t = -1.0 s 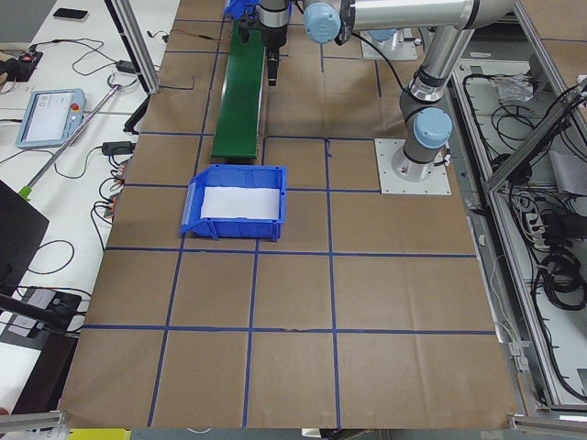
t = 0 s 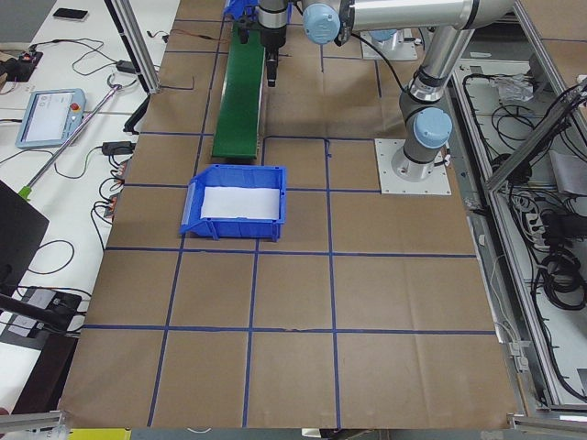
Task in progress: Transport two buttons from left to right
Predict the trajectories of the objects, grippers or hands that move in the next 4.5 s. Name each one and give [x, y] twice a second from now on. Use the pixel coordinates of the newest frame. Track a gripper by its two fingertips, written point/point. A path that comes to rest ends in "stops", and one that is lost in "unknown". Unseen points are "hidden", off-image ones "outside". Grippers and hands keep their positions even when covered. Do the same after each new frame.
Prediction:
robot's right gripper: [252, 2]/outside [251, 4]/outside outside outside outside outside stops

